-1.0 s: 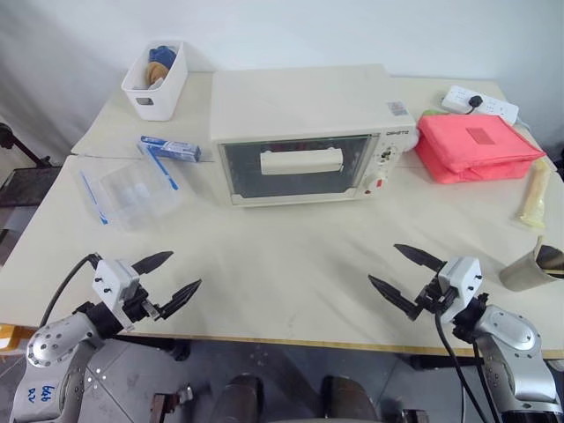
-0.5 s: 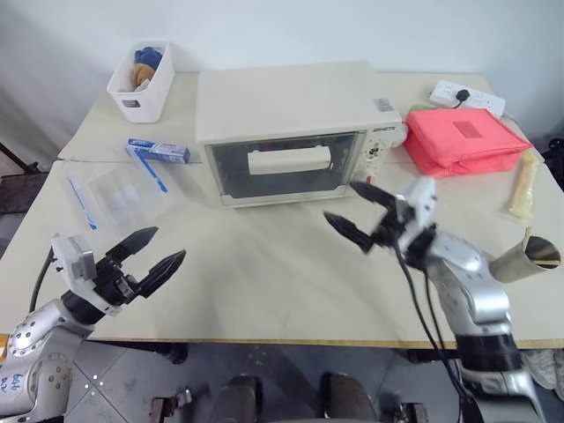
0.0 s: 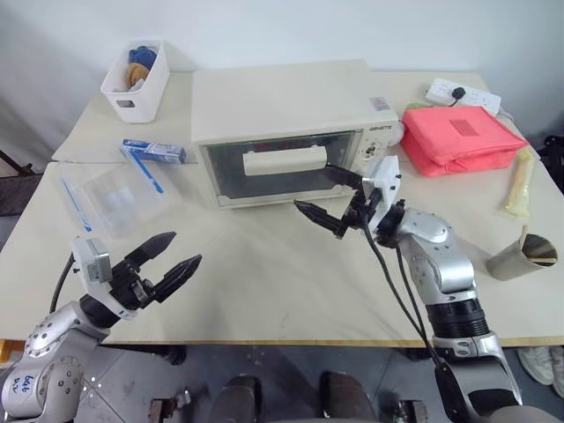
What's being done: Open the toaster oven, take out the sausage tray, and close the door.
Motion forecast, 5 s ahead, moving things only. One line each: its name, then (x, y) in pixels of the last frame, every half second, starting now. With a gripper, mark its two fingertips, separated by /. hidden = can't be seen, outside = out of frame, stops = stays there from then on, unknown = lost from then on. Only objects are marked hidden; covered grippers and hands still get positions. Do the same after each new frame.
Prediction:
glass toaster oven door with white handle: (280, 168) (275, 191) (273, 192) (284, 215) (282, 232) (279, 237) (276, 238) (273, 237) (270, 236) (273, 235) (276, 234)
ridged metal baking tray: (277, 150) (269, 149) (267, 150) (275, 149) (271, 149) (267, 150) (263, 151) (259, 153) (254, 156) (261, 176) (270, 192)
long red sausage: (263, 149) (255, 149) (252, 150) (261, 149) (256, 149) (253, 150) (250, 151) (245, 153) (241, 156) (248, 175) (254, 191)
red sausage: (285, 148) (279, 147) (276, 148) (284, 147) (280, 148) (277, 148) (274, 149) (270, 152) (267, 154) (275, 172) (284, 186)
left gripper: (176, 233)/(202, 256) (171, 218)/(192, 236) (193, 181)/(198, 188) (227, 198)/(229, 204) (234, 228)/(235, 231) (212, 234)/(222, 245) (185, 216)/(209, 240) (196, 186)/(219, 211) (206, 156)/(228, 182) (209, 176)/(222, 195) (215, 198)/(217, 210)
right gripper: (321, 165)/(293, 201) (318, 204)/(299, 249) (316, 201)/(297, 248) (346, 233)/(329, 276) (365, 220)/(344, 260) (314, 166)/(301, 202) (284, 146)/(282, 168) (278, 159)/(276, 172) (271, 172)/(271, 177) (279, 192)/(280, 198) (290, 208)/(292, 214)

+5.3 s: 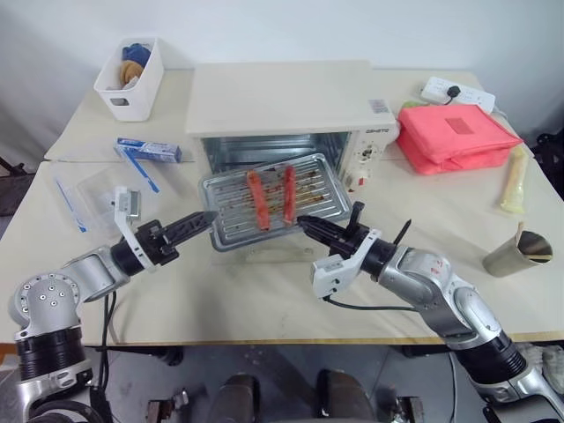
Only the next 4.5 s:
glass toaster oven door with white handle: (279, 233) (279, 233) (279, 233) (279, 233) (276, 217) (273, 187) (271, 167) (273, 167) (278, 166) (278, 166)
ridged metal baking tray: (275, 202) (260, 214) (219, 245) (163, 262) (114, 284) (103, 299) (131, 293) (233, 258) (293, 254) (302, 265)
long red sausage: (258, 200) (248, 212) (209, 245) (157, 267) (109, 294) (95, 309) (120, 300) (222, 258) (304, 256) (330, 268)
red sausage: (289, 194) (278, 204) (255, 227) (199, 231) (129, 251) (105, 268) (137, 262) (263, 254) (329, 268) (336, 279)
left gripper: (218, 211)/(214, 219) (228, 213)/(224, 220) (193, 248)/(192, 256) (142, 278)/(145, 285) (97, 309)/(101, 316) (83, 322)/(86, 329) (105, 308)/(107, 315) (206, 257)/(204, 263) (265, 246)/(261, 251) (258, 255)/(254, 260)
right gripper: (297, 218)/(299, 224) (287, 228)/(289, 234) (330, 233)/(328, 254) (352, 242)/(351, 255) (349, 224)/(350, 228) (357, 206)/(357, 209) (378, 229)/(374, 241) (403, 255)/(388, 287) (418, 266)/(396, 308) (415, 264)/(394, 308)

